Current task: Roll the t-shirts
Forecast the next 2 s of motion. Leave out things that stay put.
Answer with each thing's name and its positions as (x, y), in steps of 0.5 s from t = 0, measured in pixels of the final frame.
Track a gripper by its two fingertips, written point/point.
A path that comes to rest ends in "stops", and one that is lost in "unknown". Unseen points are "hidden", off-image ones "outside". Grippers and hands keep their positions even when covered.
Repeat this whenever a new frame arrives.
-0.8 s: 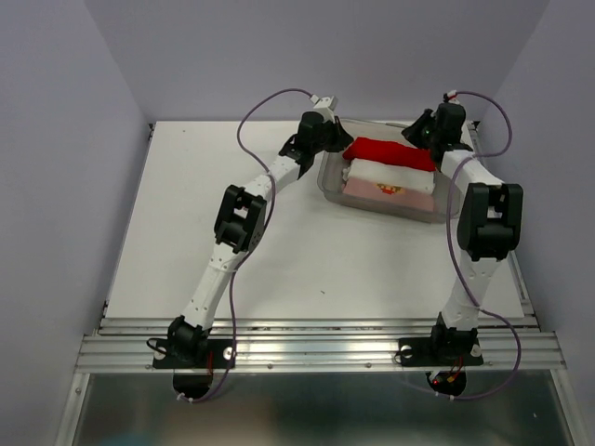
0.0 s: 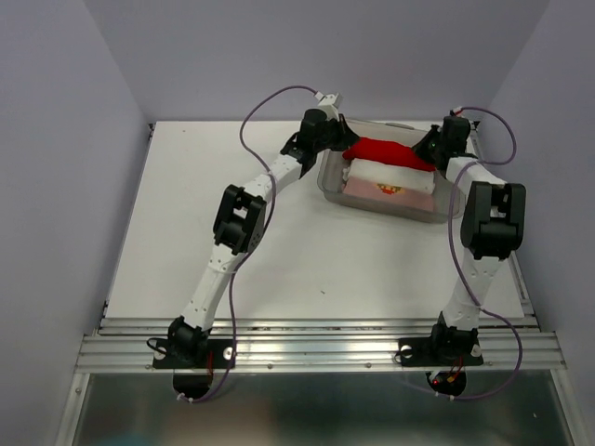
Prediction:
robot's left gripper: (359, 137)/(359, 137) (360, 113)/(360, 113) (351, 115)/(351, 115) (298, 115)/(307, 114) (239, 174)/(250, 172)
robot's right gripper: (412, 149)/(412, 149) (425, 165)/(425, 165) (432, 135)/(443, 143) (433, 147)/(457, 163) (436, 207)/(461, 226)

